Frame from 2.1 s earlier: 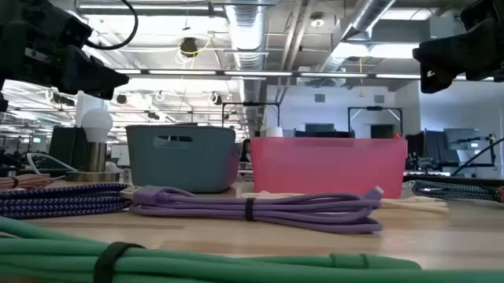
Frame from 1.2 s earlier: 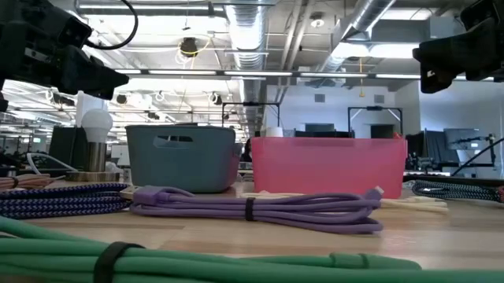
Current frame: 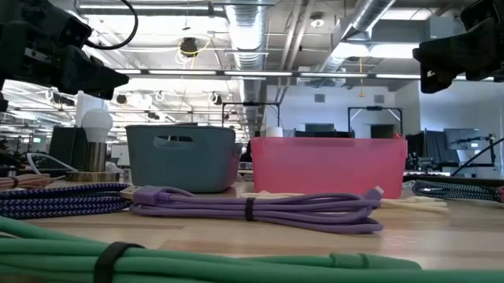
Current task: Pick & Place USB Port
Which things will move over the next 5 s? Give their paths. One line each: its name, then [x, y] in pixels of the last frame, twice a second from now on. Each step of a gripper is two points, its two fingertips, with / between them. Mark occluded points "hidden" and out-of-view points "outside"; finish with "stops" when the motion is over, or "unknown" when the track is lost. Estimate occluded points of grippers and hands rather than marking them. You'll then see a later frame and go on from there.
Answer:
robot's left gripper: [124, 79]/[123, 79] [124, 79]/[123, 79] [124, 79]/[123, 79] [124, 79]/[123, 78] [124, 77]/[124, 76] [130, 43]/[129, 42] [135, 47]/[134, 46] [135, 46]/[135, 46] [156, 53]/[156, 52] [176, 61]/[176, 61] [176, 61]/[176, 61]
robot's right gripper: [418, 51]/[412, 55] [418, 52]/[412, 55] [418, 51]/[412, 55] [418, 51]/[412, 54] [418, 51]/[412, 55] [418, 40]/[412, 44] [409, 36]/[405, 40] [409, 34]/[405, 39] [400, 42]/[399, 46] [397, 40]/[397, 43] [407, 57]/[409, 60]

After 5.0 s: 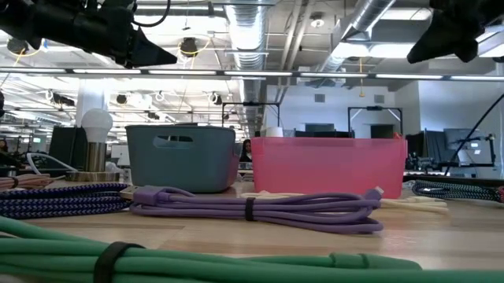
light gray coiled USB cable: [400, 187] [400, 187] [400, 187] [400, 187] [400, 187] [400, 187] [400, 187] [400, 187] [397, 179] [381, 136] [357, 96]
robot's right gripper: [407, 57]/[409, 60] [403, 51]/[403, 53] [406, 83]/[408, 85] [409, 120]/[422, 122] [401, 146]/[419, 146] [391, 172]/[405, 168] [399, 191]/[412, 189] [412, 199]/[417, 198] [412, 192]/[412, 192] [383, 127]/[383, 127] [362, 76]/[362, 76]

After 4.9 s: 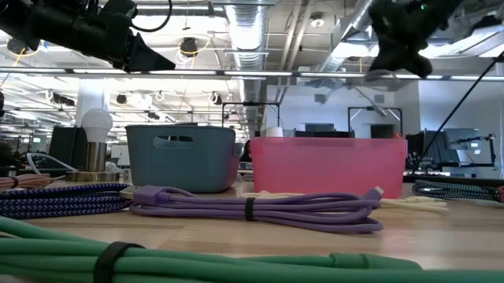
light gray coiled USB cable: [361, 93] [342, 110] [323, 128] hidden hidden hidden hidden hidden hidden hidden hidden
robot's right gripper: [365, 79]/[365, 79] [342, 89]/[342, 89] [330, 124]/[330, 124] [328, 153]/[328, 153] [327, 150]/[329, 151] [317, 133]/[318, 136] [286, 94]/[287, 96] [280, 91]/[282, 92] [271, 82]/[274, 83] [278, 89]/[280, 90] [288, 123]/[290, 124]

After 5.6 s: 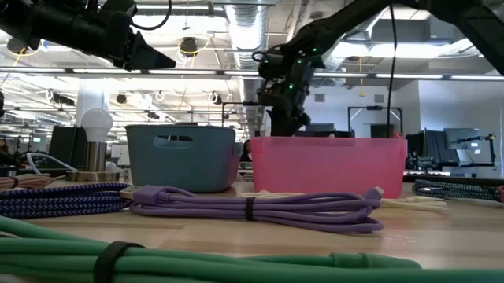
robot's right gripper: [272, 147]/[278, 149] [270, 157]/[276, 159] [270, 173]/[277, 175] [268, 177]/[274, 178] [269, 175]/[269, 175] [255, 134]/[255, 134] [250, 134]/[255, 137] [255, 164]/[262, 167] [258, 174]/[265, 177] [260, 180]/[266, 181] [266, 181]/[269, 182]

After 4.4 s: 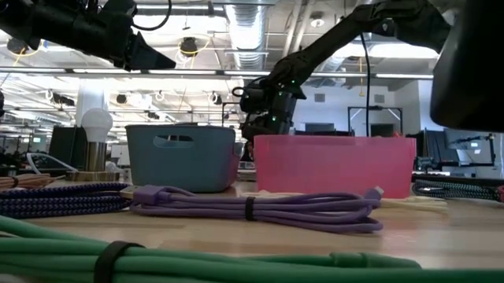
silver bundled USB cable: hidden hidden hidden hidden [264, 108] [270, 43] [286, 20] [304, 45] [284, 53] [233, 82] [211, 109]
robot's right gripper: [259, 180]/[265, 181] [266, 181]/[268, 182] [271, 182]/[271, 182] [271, 174]/[271, 174] [259, 103]/[259, 103] [271, 35]/[271, 35] [281, 9]/[281, 9] [300, 45]/[300, 45] [282, 43]/[282, 43] [221, 67]/[221, 67] [203, 109]/[203, 109]

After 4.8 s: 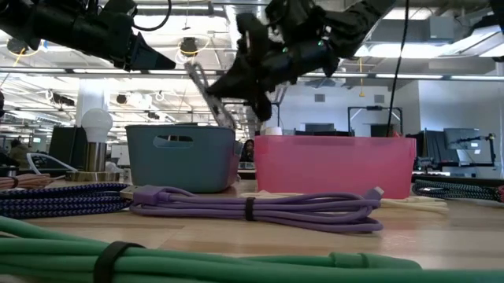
silver bundled USB cable: [211, 98] [210, 126] hidden hidden hidden hidden hidden hidden hidden hidden hidden
blue-gray plastic bin: [183, 159] [191, 159] [195, 159] stops
robot's left gripper: [175, 67]/[175, 67] [175, 67]/[175, 67] [175, 67]/[175, 67] [175, 67]/[175, 67] [175, 67]/[175, 67] [175, 67]/[175, 67] [175, 67]/[175, 67] [175, 66]/[175, 66] [179, 61]/[179, 61] [188, 77]/[188, 77] [196, 91]/[196, 91]
robot's right gripper: [207, 93]/[207, 93] [210, 122]/[210, 122] [214, 127]/[214, 128] [207, 108]/[213, 117] [248, 52]/[250, 59] [288, 52]/[289, 56] [330, 41]/[329, 45] [355, 60]/[353, 64] [361, 55]/[359, 59] stops

